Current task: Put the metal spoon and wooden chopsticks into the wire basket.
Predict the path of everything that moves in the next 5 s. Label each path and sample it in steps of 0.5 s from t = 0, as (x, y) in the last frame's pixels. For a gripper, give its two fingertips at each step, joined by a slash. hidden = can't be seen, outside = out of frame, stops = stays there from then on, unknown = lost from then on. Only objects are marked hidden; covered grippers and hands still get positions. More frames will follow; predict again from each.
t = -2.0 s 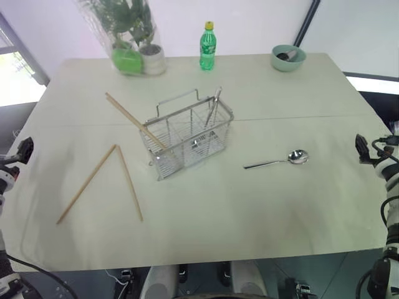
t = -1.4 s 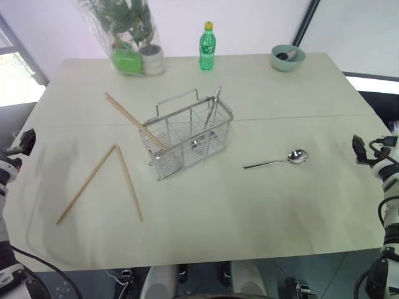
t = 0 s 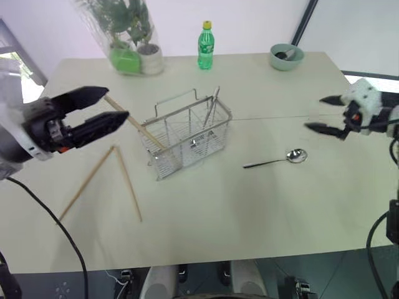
metal spoon: (277, 161) (277, 161) (277, 161) (280, 122) (282, 84) (255, 49) (216, 64) (210, 108) (207, 118) stops
left gripper: (108, 90)/(130, 113) (155, 142)/(165, 179) (153, 137)/(165, 174) (154, 124)/(167, 159) (156, 110)/(168, 145) (156, 101)/(170, 135) (151, 96)/(167, 130) (146, 90)/(164, 123) (83, 59)/(112, 73) (72, 142)/(98, 153) (93, 161)/(111, 171)
right gripper: (319, 100)/(304, 125) (278, 144)/(279, 167) (270, 153)/(271, 171) (275, 117)/(274, 130) (280, 81)/(277, 89) (254, 45)/(251, 49) (220, 56)/(213, 59) (227, 60)/(211, 65) (265, 52)/(260, 70) (253, 125)/(253, 151) (258, 121)/(257, 147)

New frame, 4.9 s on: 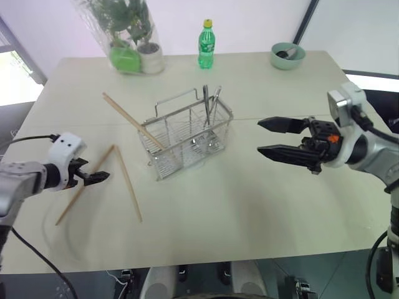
metal spoon: (209, 118) (213, 119) (215, 119) (217, 118) stops
wooden chopstick: (86, 184) (94, 163) (107, 66) (135, 27) (166, 64) (195, 100) (200, 113) (195, 111) stops
wooden chopstick: (130, 183) (134, 184) (137, 188) (139, 190) (140, 189) (141, 189) (141, 189) (141, 189) (141, 189) (142, 187) (129, 154)
left gripper: (88, 162)/(110, 174) (107, 159)/(113, 160) outside (147, 0)/(153, 0) (163, 21)/(170, 22) (150, 14)/(168, 15) (105, 58)/(125, 57) (110, 138)/(127, 136) (139, 176)/(154, 175) (145, 171)/(157, 171) (138, 163)/(145, 162)
right gripper: (257, 123)/(257, 149) (261, 117)/(259, 142) (264, 115)/(261, 139) (268, 112)/(263, 134) (271, 111)/(264, 131) (272, 108)/(264, 127) (268, 108)/(262, 126) (265, 112)/(259, 129) (267, 115)/(260, 131) (273, 116)/(264, 133) (272, 112)/(264, 129)

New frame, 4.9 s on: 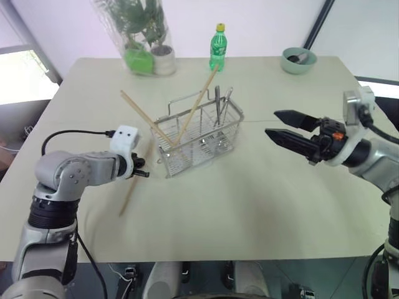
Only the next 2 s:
wooden chopstick: (136, 179) (102, 56) (111, 31) (148, 73) (185, 115)
left gripper: (138, 163)/(145, 162) outside outside outside (143, 4)/(180, 11)
right gripper: (274, 113)/(265, 130) (267, 109)/(259, 127) (267, 108)/(259, 125) (272, 108)/(264, 125) (277, 108)/(268, 125)

